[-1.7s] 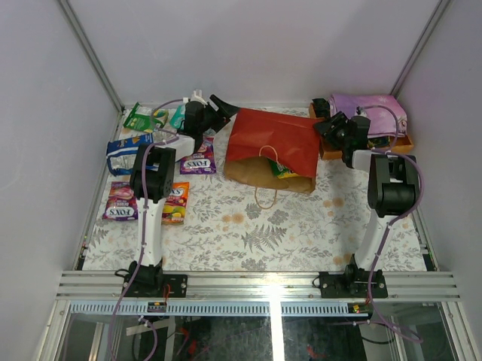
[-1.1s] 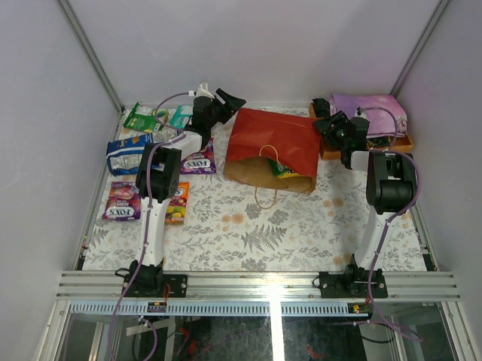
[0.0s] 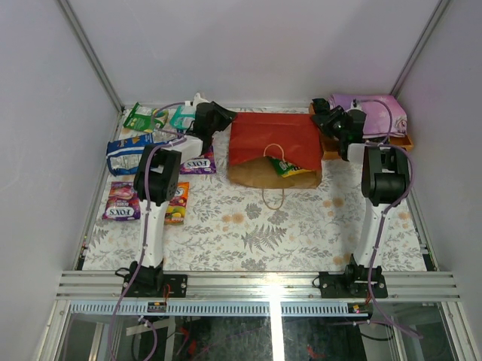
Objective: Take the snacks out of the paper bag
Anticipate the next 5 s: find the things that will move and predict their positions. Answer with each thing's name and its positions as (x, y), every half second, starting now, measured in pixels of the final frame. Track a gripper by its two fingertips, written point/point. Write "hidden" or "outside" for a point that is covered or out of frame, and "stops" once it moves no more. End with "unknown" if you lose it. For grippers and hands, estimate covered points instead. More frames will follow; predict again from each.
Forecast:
red paper bag: (275, 150) (270, 143) (266, 136) (267, 136) (267, 136) (267, 136) (267, 135) (267, 134) (264, 128) stops
purple Fox's candy packet: hidden hidden hidden hidden hidden hidden (265, 135) (265, 135) hidden (274, 141) (276, 161)
green Fox's candy packet: (287, 159) (283, 151) (280, 144) (281, 144) (281, 144) (281, 143) (280, 142) (279, 140) hidden (283, 132) (281, 133)
yellow M&M's packet: (295, 171) (292, 160) (290, 150) (291, 150) (291, 150) hidden hidden hidden hidden hidden (291, 135)
left gripper: (236, 114)/(234, 117) (228, 106)/(225, 113) (228, 105)/(224, 115) (264, 131)/(263, 147) (282, 132)/(279, 140) (285, 123)/(282, 128) (286, 114)/(283, 118) (288, 111)/(285, 115) (288, 111)/(285, 114) (273, 118)/(269, 125) (269, 120)/(265, 126)
right gripper: (311, 117)/(315, 122) (295, 104)/(307, 114) (288, 100)/(305, 115) (317, 136)/(331, 154) (315, 151)/(330, 172) (295, 147)/(306, 164) (272, 139)/(276, 150) (265, 135)/(268, 146) (269, 134)/(268, 145) (270, 141)/(272, 147) (276, 165)/(279, 170)

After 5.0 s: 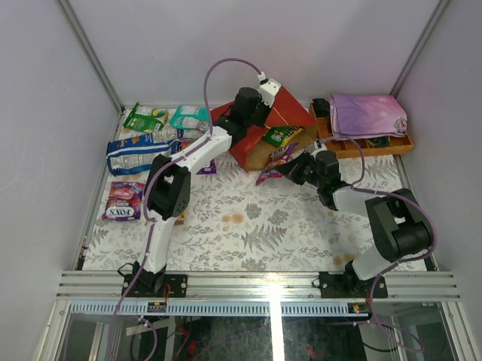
purple Fox's candy packet: (276, 163) (255, 185) (233, 206) (214, 202) (208, 200) stops
green Fox's candy packet: (281, 133) (280, 133) (278, 132) (278, 132) (276, 132) (276, 132) (275, 132) (274, 131) (273, 131) stops
yellow M&M's packet: (291, 135) (290, 136) (289, 136) (289, 136) (288, 136) (288, 136) (287, 136) (287, 136) (286, 136) (281, 136) (275, 137)
left gripper: (269, 120)/(264, 126) (267, 120)/(263, 126) (265, 120)/(261, 126) (263, 122)/(259, 128) (261, 121)/(257, 126) stops
right gripper: (276, 167)/(279, 171) (259, 190)/(262, 194) (241, 213)/(244, 217) (222, 209)/(225, 213) (241, 196)/(246, 205) (276, 174)/(285, 187) (283, 146)/(291, 160) (288, 135)/(293, 146) (286, 125)/(289, 135) (278, 126)/(283, 136) (268, 127)/(273, 138)

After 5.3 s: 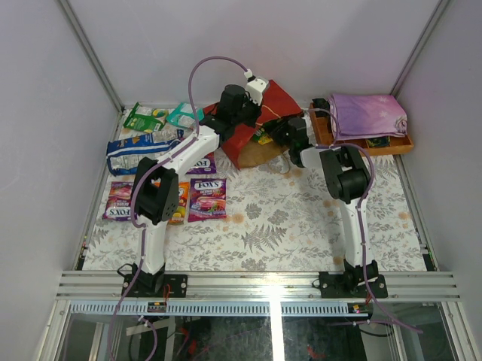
green Fox's candy packet: (269, 131) (269, 133) (265, 128) (272, 142) (309, 178) (330, 194) (334, 170) (338, 169) (340, 174) (339, 174) (343, 171)
left gripper: (258, 121)/(254, 126) (258, 121)/(254, 126) (254, 117)/(250, 122) (251, 113)/(247, 118) (250, 115)/(246, 120) (250, 118)/(246, 122) (249, 118)/(246, 123) (249, 118)/(246, 123) (249, 119)/(246, 124) stops
right gripper: (264, 125)/(270, 135) (269, 131)/(273, 138) (272, 128)/(274, 133) (282, 140)/(284, 147) (315, 174)/(316, 181) (334, 186)/(336, 193) (326, 152)/(335, 162) (329, 136)/(341, 147) (348, 158)/(356, 170) (358, 175)/(363, 186) (356, 176)/(357, 181)

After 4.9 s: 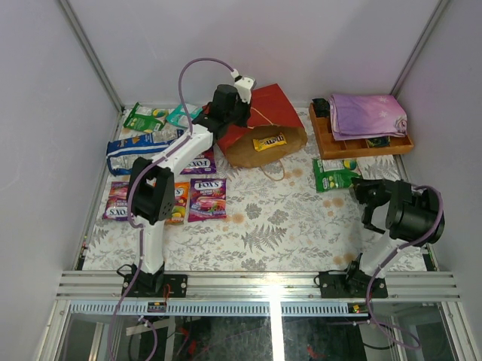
red paper bag: (262, 128) (261, 129) (261, 129) (261, 129) (258, 130) (255, 131) stops
green Fox's candy packet: (337, 174) (384, 154) (353, 164) (348, 152) (331, 164) (312, 183) (306, 188) stops
yellow M&M's packet: (270, 141) (269, 143) (269, 143) (269, 143) (267, 145) (266, 149) stops
left gripper: (249, 123)/(245, 127) (247, 120)/(243, 125) (247, 121)/(243, 126) (246, 123)/(242, 127) (243, 123)/(239, 127) (239, 123)/(235, 127) stops
right gripper: (352, 180)/(353, 184) (388, 152)/(387, 160) (350, 154)/(351, 161) (346, 146)/(347, 155) (315, 167)/(325, 157) (276, 196)/(299, 161) (279, 195)/(296, 178) (293, 184)/(301, 193) (293, 166)/(306, 178) (295, 170)/(309, 183) (297, 160)/(314, 174)

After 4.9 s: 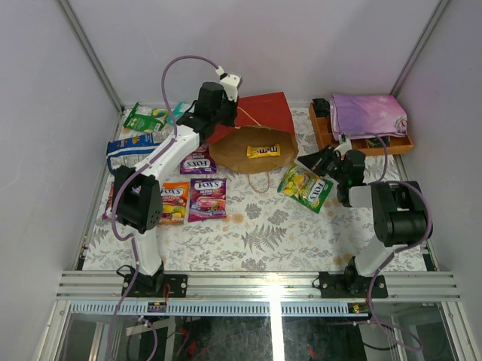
red paper bag: (252, 133) (252, 133) (248, 137) (247, 138) (247, 138) (246, 139) (245, 139) (244, 139) (247, 140) (254, 140) (261, 140)
green Fox's candy packet: (305, 188) (304, 188) (302, 188) (305, 188) (306, 188) (318, 189) (339, 192) (359, 193) (373, 191) (376, 186) (377, 185)
yellow M&M's packet: (264, 151) (263, 151) (259, 155) (258, 156) (258, 156) (257, 157) (255, 157) (255, 157) (256, 157) (260, 157) (268, 155)
left gripper: (236, 123)/(232, 126) (234, 122)/(230, 126) (234, 122)/(230, 126) (233, 123)/(230, 126) (233, 123)/(230, 126) (233, 122)/(229, 126) (232, 120)/(229, 124) (232, 120)/(228, 123) (239, 120)/(236, 124) (256, 122)/(252, 127) (262, 123)/(258, 127)
right gripper: (297, 158)/(314, 172) (297, 174)/(313, 186) (289, 182)/(303, 192) (291, 184)/(303, 191) (288, 179)/(302, 183) (297, 186)/(314, 188) (319, 181)/(338, 193) (342, 176)/(361, 198) (360, 166)/(379, 194) (353, 154)/(370, 182) (315, 154)/(327, 172)

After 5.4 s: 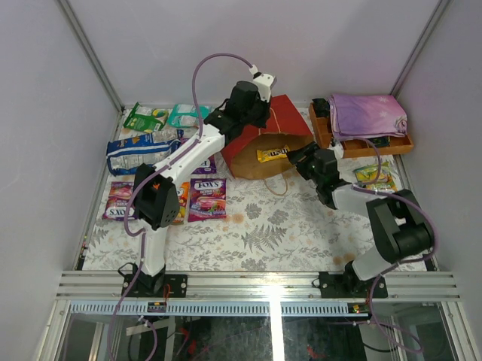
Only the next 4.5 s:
red paper bag: (266, 139) (264, 138) (262, 135) stops
yellow M&M's packet: (273, 153) (272, 152) (271, 149) (271, 147) (272, 147) (279, 147) (282, 150) (280, 152) (281, 151) (286, 155)
right gripper: (287, 153)/(294, 165) (286, 152)/(294, 166) (284, 151)/(290, 162) (284, 149)/(288, 159) (286, 148)/(289, 155) (290, 147)/(295, 155) (291, 148)/(296, 157) (290, 147)/(295, 159) (292, 151)/(296, 159) (296, 152)/(299, 158)

